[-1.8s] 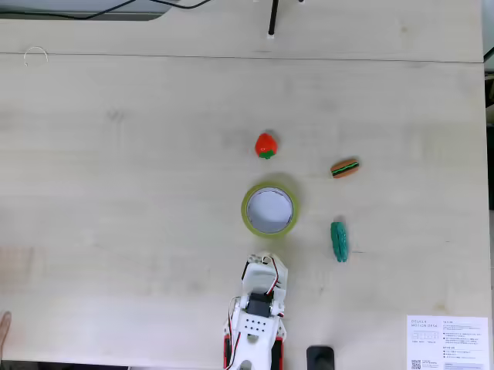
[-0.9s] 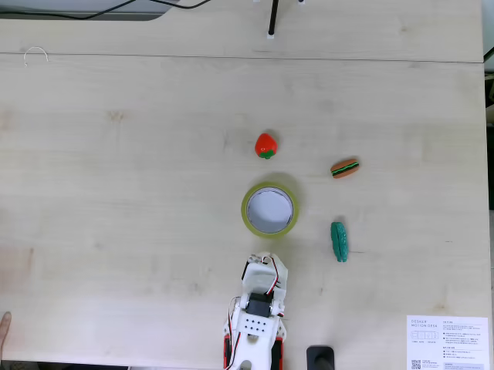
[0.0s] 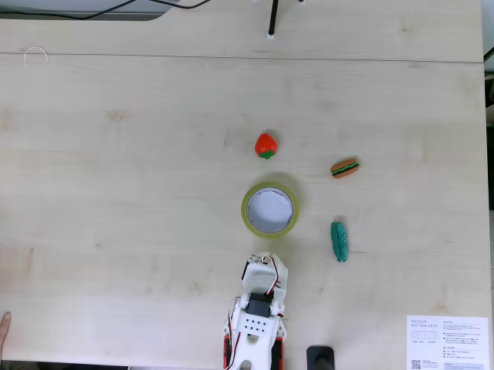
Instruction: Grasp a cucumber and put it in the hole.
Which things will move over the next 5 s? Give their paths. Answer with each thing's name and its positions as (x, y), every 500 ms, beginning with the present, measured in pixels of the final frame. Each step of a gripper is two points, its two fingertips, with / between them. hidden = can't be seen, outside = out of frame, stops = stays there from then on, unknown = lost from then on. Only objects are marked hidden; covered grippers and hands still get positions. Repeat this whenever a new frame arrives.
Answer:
yellow-green tape roll: (269, 210) (269, 210) (269, 210) (269, 210) (270, 206) (272, 199) (272, 196) stops
gripper: (275, 256)/(275, 256) (275, 256)/(275, 256) (275, 256)/(275, 256) (275, 256)/(275, 256) (275, 254)/(275, 254) (310, 230)/(298, 225) (331, 219)/(316, 212) (360, 225)/(325, 223) (361, 234)/(321, 233) (358, 237)/(318, 238) (354, 240)/(319, 241)

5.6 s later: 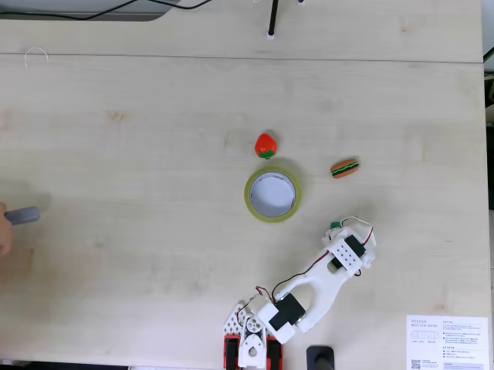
green toy cucumber: (339, 241) (341, 242) (344, 243) (347, 244) (322, 219) (289, 202) (277, 192) (270, 189) (271, 194) stops
gripper: (359, 237)/(338, 237) (355, 242)/(344, 242) (354, 244)/(345, 244) (361, 241)/(351, 241) (338, 211)/(328, 212) (301, 190)/(290, 191) (279, 176)/(269, 176) (279, 173)/(249, 174) (279, 175)/(247, 175) (282, 207)/(257, 205) (277, 233)/(260, 230)

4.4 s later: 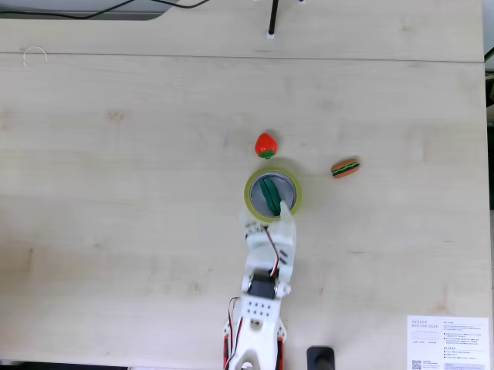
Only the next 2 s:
gripper: (283, 202)/(257, 200) (278, 229)/(259, 226) (273, 253)/(266, 252) (273, 255)/(273, 255) (273, 255)/(273, 255)

